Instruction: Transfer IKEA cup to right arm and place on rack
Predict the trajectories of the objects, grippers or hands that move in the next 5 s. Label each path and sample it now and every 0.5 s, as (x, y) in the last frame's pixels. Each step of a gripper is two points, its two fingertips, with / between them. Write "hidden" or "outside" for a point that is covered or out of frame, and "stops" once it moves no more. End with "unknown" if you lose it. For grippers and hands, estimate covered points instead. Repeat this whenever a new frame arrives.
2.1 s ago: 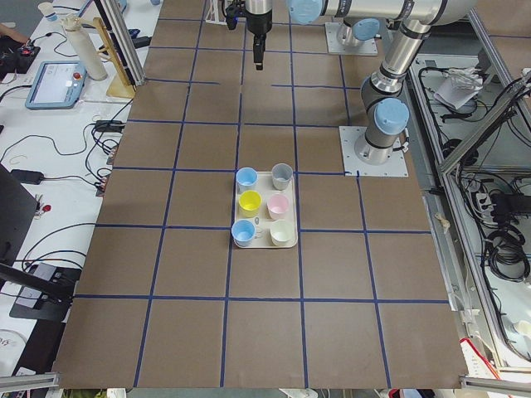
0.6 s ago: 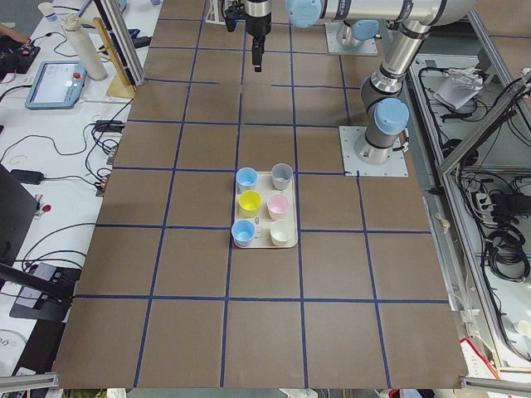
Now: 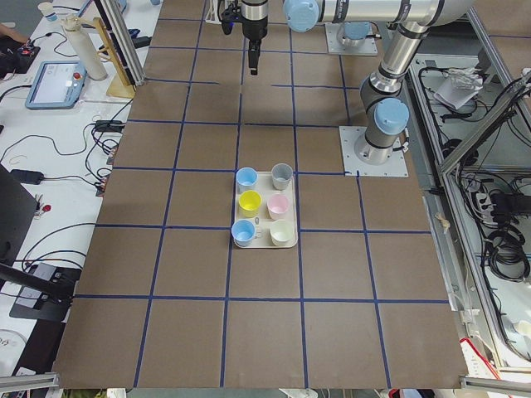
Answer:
robot's left gripper: (254, 75)/(256, 58) (249, 94)/(252, 76) (244, 128)/(251, 108) (235, 169)/(247, 150) (233, 184)/(247, 166) (235, 191)/(249, 173) (235, 195)/(249, 177) (240, 192)/(246, 184) (239, 180)/(240, 179) (234, 146)/(235, 145) (243, 87)/(242, 86)

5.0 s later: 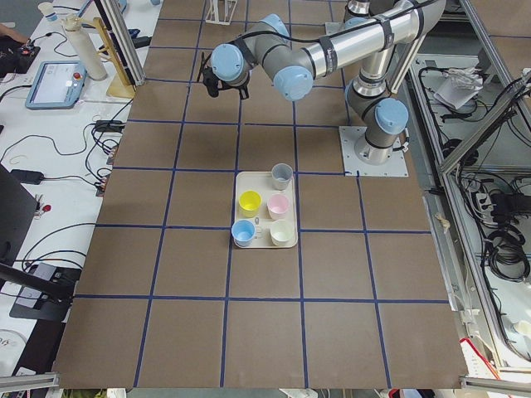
robot's left gripper: (243, 84)/(243, 83) (254, 25)/(253, 25) outside outside outside outside outside outside outside outside outside

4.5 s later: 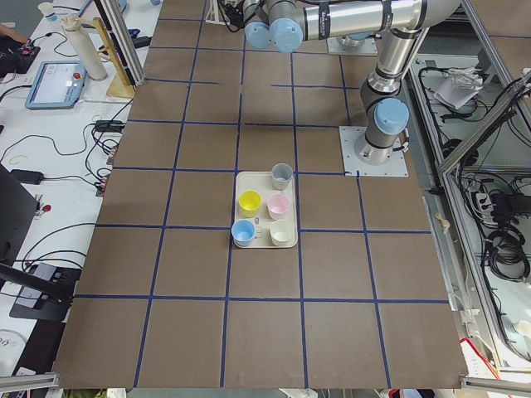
robot's left gripper: outside outside (265, 21)/outside (268, 67)/(258, 45) (265, 79)/(261, 61) (265, 78)/(264, 64) (259, 79)/(258, 62) stops

